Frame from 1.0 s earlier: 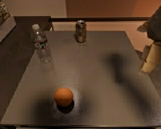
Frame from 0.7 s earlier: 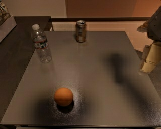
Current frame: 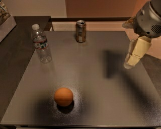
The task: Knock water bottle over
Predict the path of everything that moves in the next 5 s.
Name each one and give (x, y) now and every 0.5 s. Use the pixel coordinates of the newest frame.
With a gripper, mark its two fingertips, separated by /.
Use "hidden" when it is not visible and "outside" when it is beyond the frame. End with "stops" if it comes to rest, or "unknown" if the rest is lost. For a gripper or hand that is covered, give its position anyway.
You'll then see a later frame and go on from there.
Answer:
clear plastic water bottle: (42, 44) (42, 44) (42, 44) (42, 44) (42, 44) (42, 44) (42, 44) (42, 44) (42, 44) (43, 43) (47, 41)
robot gripper: (127, 67)/(123, 26) (109, 61)/(107, 22) (91, 56)/(90, 20) (78, 53)/(79, 21) (65, 50)/(68, 21) (55, 51)/(59, 22) (47, 52)/(52, 25) (42, 52)/(47, 27) (39, 49)/(44, 28) (40, 45)/(43, 32) (44, 42)/(46, 31)

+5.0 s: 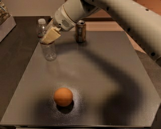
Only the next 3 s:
clear plastic water bottle: (47, 41) (61, 40) (76, 39) (87, 41) (92, 45) (94, 49) (97, 53)
robot gripper: (44, 42)/(46, 31) (59, 41)/(60, 31) (74, 41)/(74, 31) (86, 43)/(85, 33) (92, 47)/(91, 38) (92, 53)/(91, 43) (92, 59)/(90, 47)

